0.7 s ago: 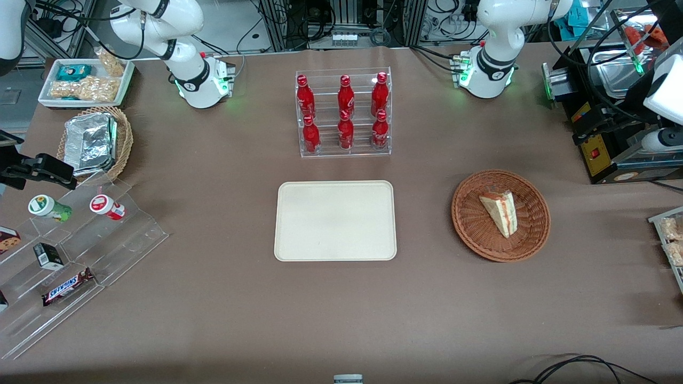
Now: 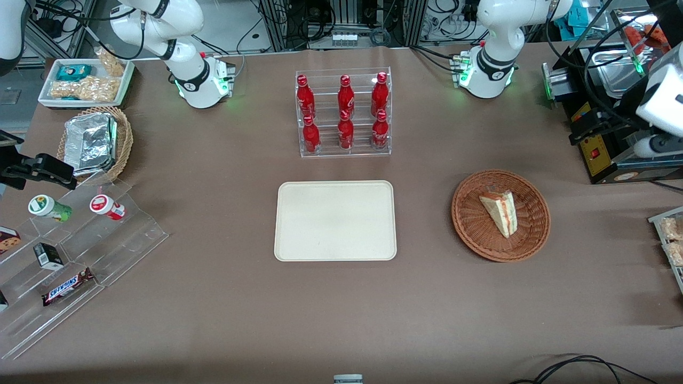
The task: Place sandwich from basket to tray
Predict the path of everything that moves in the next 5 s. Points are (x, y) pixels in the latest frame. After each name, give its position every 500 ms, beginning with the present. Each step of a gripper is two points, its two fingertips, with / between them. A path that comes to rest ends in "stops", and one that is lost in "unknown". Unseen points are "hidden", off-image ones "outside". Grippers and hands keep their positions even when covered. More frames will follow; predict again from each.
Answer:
wedge sandwich: (501, 211) (501, 211) (501, 211) (501, 211) (501, 211) (501, 212) (483, 212) (423, 212) (352, 214) (341, 219) (339, 221)
gripper: (572, 142)/(616, 136) (541, 176)/(575, 164) (511, 199)/(536, 183) (498, 204)/(519, 187) (491, 209)/(511, 192) (492, 208)/(503, 198) (493, 211)/(500, 206) (403, 182)/(408, 180) (347, 194)/(352, 193) (335, 204)/(343, 202) (336, 211)/(364, 205)

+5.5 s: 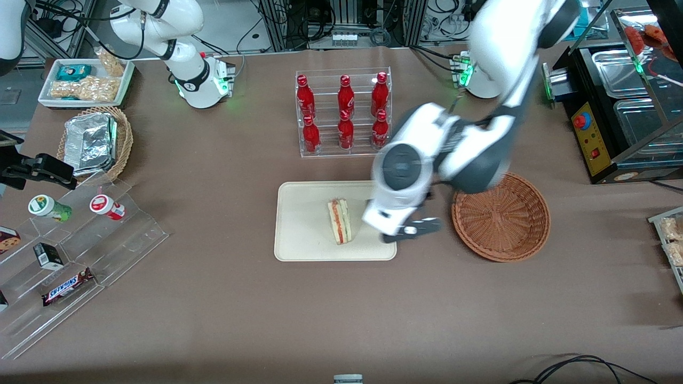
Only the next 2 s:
gripper: (383, 211)/(417, 202) (495, 187)/(536, 180) (553, 172)/(594, 165) (570, 151)/(615, 146) (568, 137)/(613, 133)

